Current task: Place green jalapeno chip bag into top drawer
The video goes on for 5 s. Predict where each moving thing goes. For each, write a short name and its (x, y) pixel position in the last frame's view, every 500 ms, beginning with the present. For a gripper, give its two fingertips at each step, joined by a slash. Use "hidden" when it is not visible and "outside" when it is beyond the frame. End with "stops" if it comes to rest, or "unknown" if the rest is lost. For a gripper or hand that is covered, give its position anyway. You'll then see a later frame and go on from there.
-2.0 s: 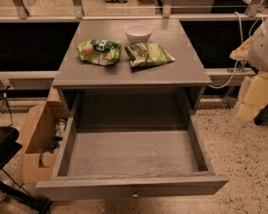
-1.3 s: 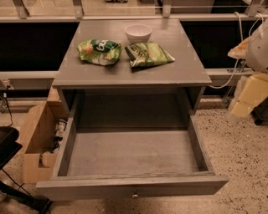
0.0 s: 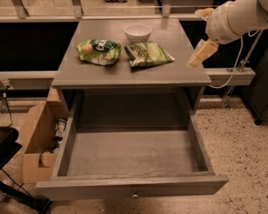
green jalapeno chip bag: (148, 55) (148, 55) (148, 55) (148, 55) (148, 55) (148, 55) (148, 55) (143, 54) (141, 54) stops
robot gripper: (189, 66)/(196, 13) (173, 56)/(180, 8) (171, 51)/(178, 3) (170, 50)/(178, 3) (160, 55)/(169, 13) (152, 58)/(161, 24) (145, 60)/(154, 38) (137, 59)/(141, 50) (134, 59)/(137, 51) stops

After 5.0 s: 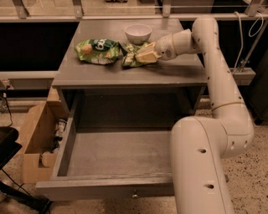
green jalapeno chip bag: (141, 54) (141, 54) (141, 54) (141, 54) (141, 54) (141, 54) (141, 54) (142, 53) (145, 49) stops
robot gripper: (134, 58)/(137, 52) (134, 58)/(137, 52) (134, 58)/(137, 52) (134, 58)/(137, 52) (134, 58)/(137, 52) (134, 58)/(137, 52) (134, 58)/(137, 52) (135, 62)/(138, 50) (135, 73)/(142, 45) (136, 69)/(143, 41) (139, 60)/(147, 31)

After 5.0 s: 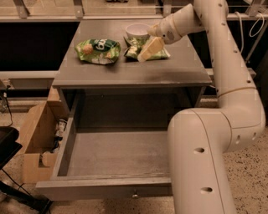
green jalapeno chip bag: (146, 49) (146, 49) (146, 49) (146, 49) (146, 49) (146, 49) (146, 49) (140, 49) (135, 48) (132, 48) (134, 50)
robot gripper: (139, 60)/(147, 31) (144, 49)/(156, 14) (153, 46)/(164, 10) (157, 45)/(167, 11) (151, 46)/(164, 17) (147, 50)/(160, 25) (145, 53)/(156, 34) (140, 52)/(148, 38) (135, 51)/(140, 42) (132, 50)/(136, 45) (135, 51)/(138, 45)

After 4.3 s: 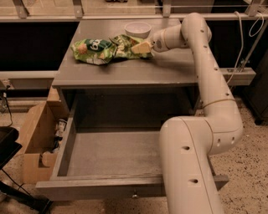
green jalapeno chip bag: (131, 47) (134, 49) (136, 51) (141, 55) (153, 61) (168, 47) (185, 26) (192, 48) (182, 89) (166, 125) (160, 134)
robot gripper: (131, 50)/(135, 45) (134, 51)/(137, 45) (137, 51)/(139, 46) (142, 54)/(144, 48) (154, 62)/(156, 56) (169, 47)/(170, 41) (185, 28)/(186, 21) (192, 49)/(193, 42) (183, 90)/(185, 83) (168, 127)/(170, 121) (161, 135)/(164, 129)

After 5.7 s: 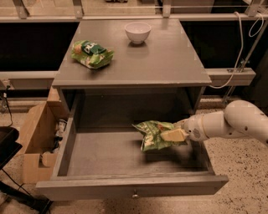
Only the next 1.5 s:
green jalapeno chip bag: (159, 135) (160, 140) (162, 145) (162, 149)
robot gripper: (160, 136)/(163, 130) (169, 138)/(175, 122) (177, 140)/(186, 115) (183, 141)/(194, 110)

